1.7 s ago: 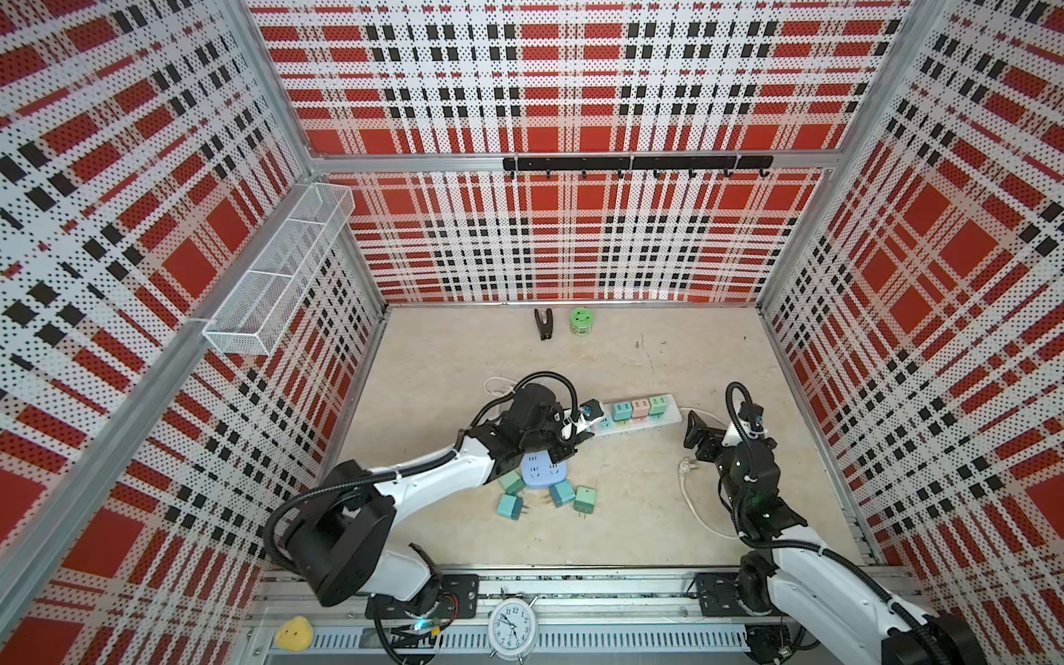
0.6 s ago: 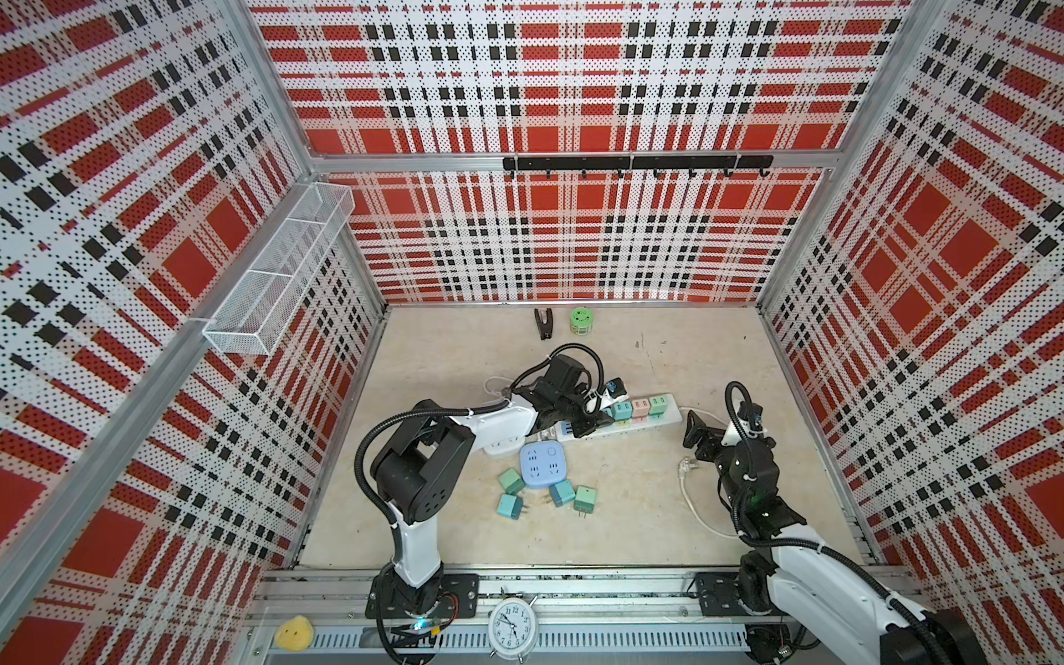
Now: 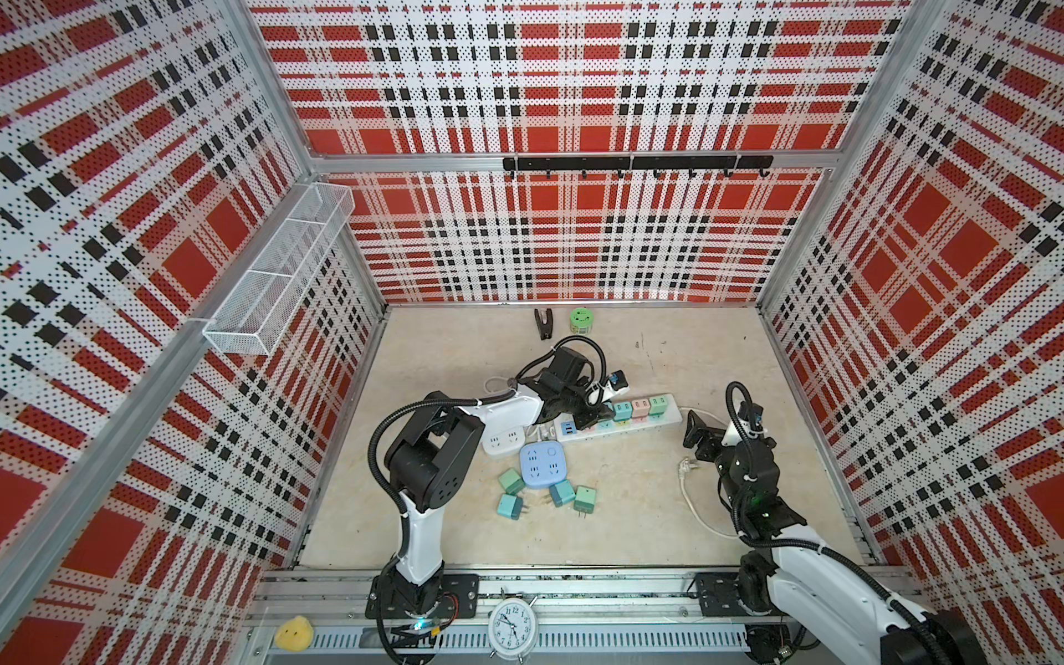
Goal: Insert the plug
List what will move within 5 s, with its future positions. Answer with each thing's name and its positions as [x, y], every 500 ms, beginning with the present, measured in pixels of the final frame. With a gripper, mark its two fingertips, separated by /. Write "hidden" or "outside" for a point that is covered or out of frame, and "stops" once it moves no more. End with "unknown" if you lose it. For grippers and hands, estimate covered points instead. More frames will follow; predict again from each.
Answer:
robot's left gripper: [611, 405]/[613, 413] [611, 406]/[614, 415] [615, 409]/[618, 417] [624, 416]/[627, 424] [625, 416]/[628, 425] [624, 417]/[628, 425] [608, 401]/[624, 440] [535, 406]/[570, 440] [457, 427]/[500, 432] [440, 433]/[482, 428] [440, 433]/[482, 427]
robot's right gripper: [692, 412]/[731, 419] [692, 412]/[731, 419] [692, 412]/[730, 420] [691, 412]/[730, 419] [692, 412]/[730, 419] [692, 412]/[731, 420] [691, 412]/[731, 420] [698, 403]/[738, 417] [621, 447]/[654, 445] [584, 485]/[617, 472] [570, 500]/[599, 487]

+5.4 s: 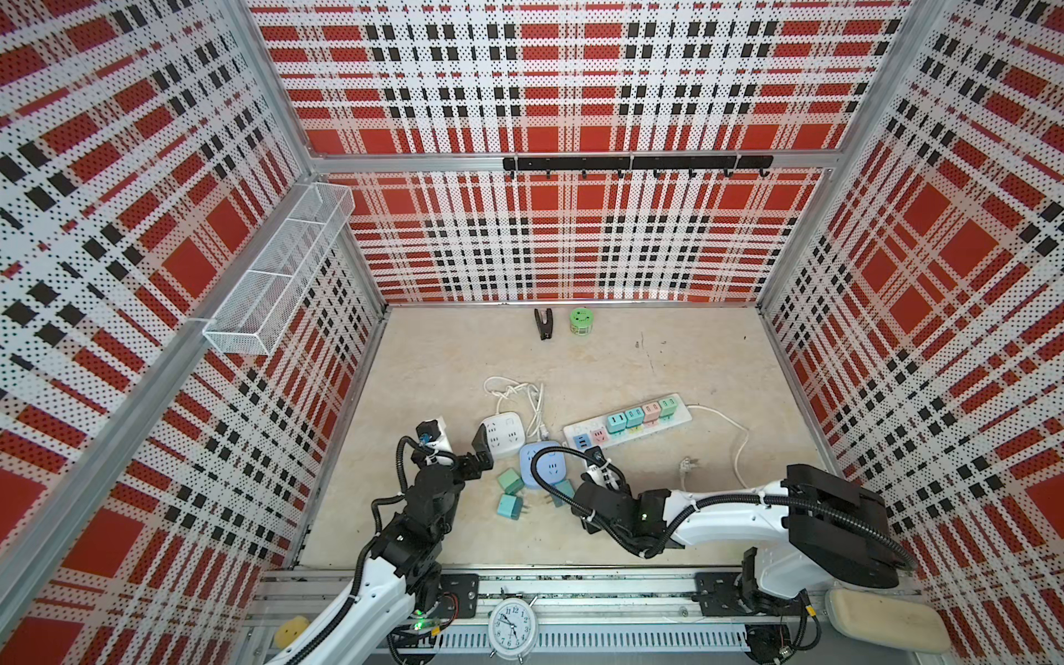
light green plug adapter: hidden hidden hidden hidden [622, 456] [611, 449] [607, 446] [599, 456] [591, 464] stops
robot's left gripper: [441, 433]/[482, 427] [442, 435]/[483, 429] [443, 436]/[484, 431] [445, 436]/[486, 431] [453, 438]/[493, 435] [477, 417]/[512, 423] [503, 430]/[529, 443] [542, 452]/[567, 474] [559, 455]/[584, 477] [573, 454]/[595, 475] [593, 459]/[600, 465]
robot's right gripper: [579, 498]/[602, 489] [585, 498]/[608, 490] [582, 497]/[598, 490] [596, 486]/[613, 479] [614, 456]/[631, 447] [598, 458]/[614, 443] [595, 456]/[608, 440] [589, 466]/[600, 448] [583, 474]/[593, 455] stops

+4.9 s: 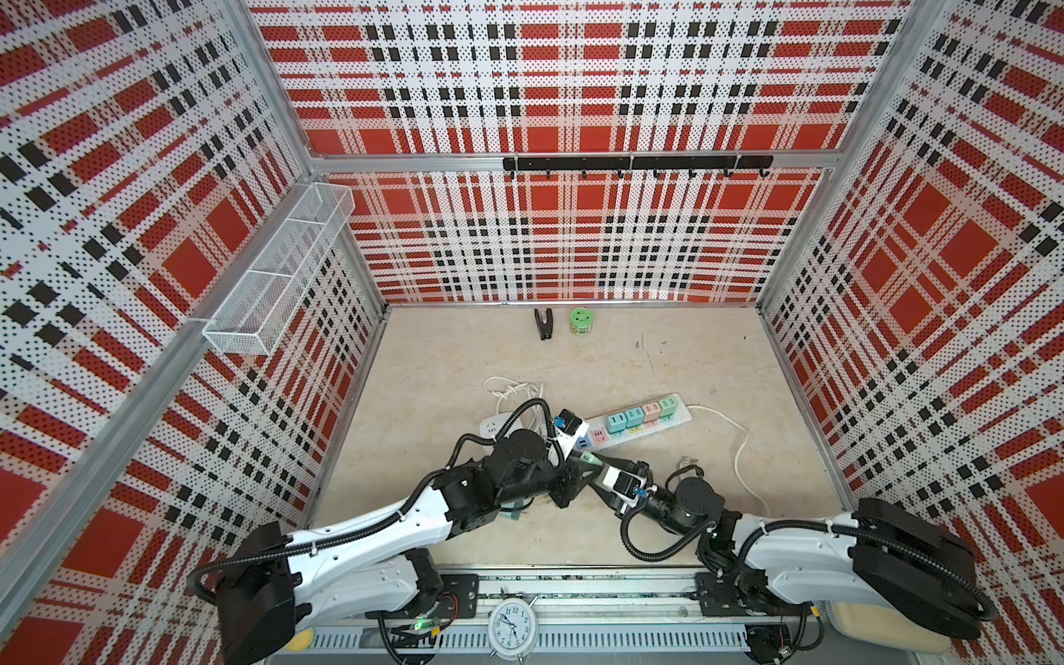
light green plug adapter: [590, 462] [590, 456] [565, 452] hidden hidden hidden hidden hidden hidden hidden hidden
robot's left gripper: [590, 460]/[599, 470] [590, 454]/[598, 461] [567, 448]/[575, 457] [583, 452]/[589, 463] [596, 435]/[600, 445] [602, 425]/[607, 433] stops
robot's right gripper: [581, 478]/[590, 458] [583, 481]/[605, 442] [632, 432]/[671, 407] [671, 413]/[712, 409] stops

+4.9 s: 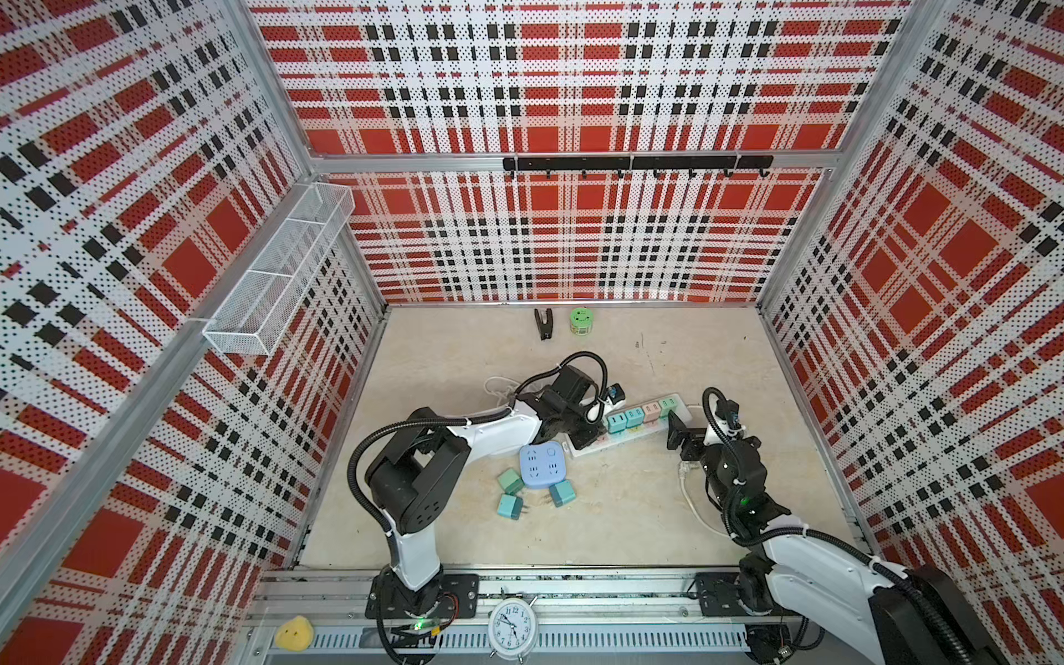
long white power strip: [627, 426] [627, 426] [627, 426] [634, 417] [638, 407] stops
teal plug adapter: [615, 422] [615, 422] [616, 422] [622, 413] [627, 402] stops
robot's left gripper: [600, 423]/[605, 431] [601, 424]/[605, 432] [602, 426]/[606, 434] [611, 412]/[615, 419] [606, 397]/[616, 413] [589, 387]/[612, 422] [481, 427]/[521, 443] [437, 440]/[476, 431] stops
robot's right gripper: [672, 412]/[712, 412] [672, 412]/[712, 412] [672, 412]/[712, 412] [672, 412]/[712, 412] [671, 411]/[712, 412] [670, 412]/[710, 411] [662, 406]/[696, 404] [618, 409]/[649, 400] [557, 425]/[586, 408] [535, 431]/[562, 412] [521, 439]/[546, 421]

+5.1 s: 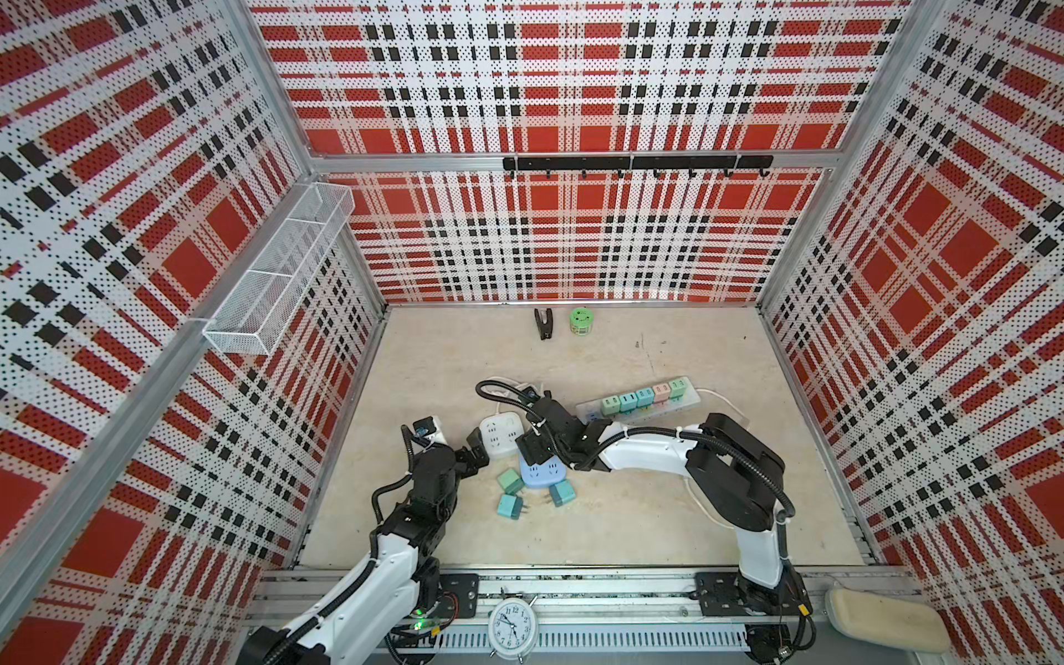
blue square socket block: [542, 464] [542, 465] [560, 470] [578, 474] stops
teal plug adapter: [562, 492] [562, 492] [565, 500] [567, 507] hidden hidden hidden hidden [585, 516] [585, 517] hidden
robot's right gripper: [519, 442]/[545, 424] [515, 453]/[545, 432] [537, 453]/[566, 437] [554, 454]/[584, 441] [548, 469]/[580, 448] [542, 497]/[569, 477] [554, 496]/[580, 477] [570, 515]/[598, 496] [585, 528]/[617, 509] [575, 530]/[613, 510] [576, 519]/[600, 508]

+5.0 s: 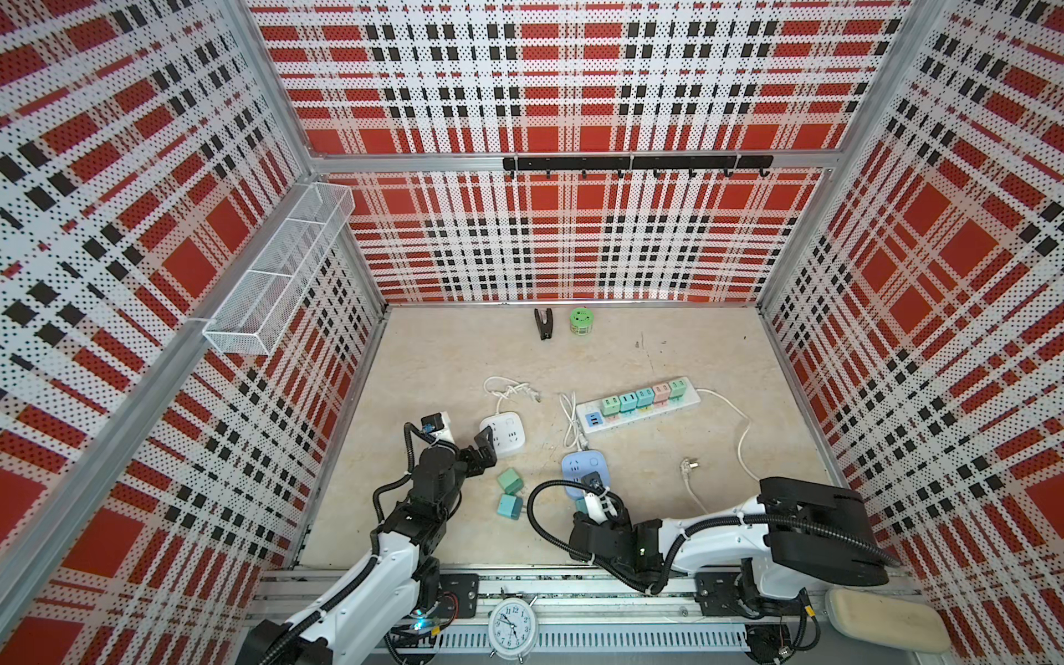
teal plug adapter: hidden [590, 509] [615, 465] [617, 463] [619, 461] [610, 465] [610, 461] [582, 447] hidden hidden hidden
robot's left gripper: [452, 438]/[488, 429] [448, 436]/[485, 427] [496, 410]/[526, 416] [576, 439]/[606, 471] [588, 451]/[614, 484] [601, 453]/[624, 482] [613, 460]/[619, 466] [586, 445]/[593, 454] [564, 444]/[570, 454] [570, 461]/[573, 472] [579, 456]/[582, 466]
robot's right gripper: [576, 518]/[599, 508] [587, 512]/[603, 503] [605, 463]/[620, 453] [603, 468]/[617, 454] [606, 469]/[620, 453] [601, 476]/[613, 458] [599, 474]/[612, 457] [600, 477]/[634, 438] [654, 433]/[699, 421] [684, 425]/[727, 428] [677, 418]/[719, 421]

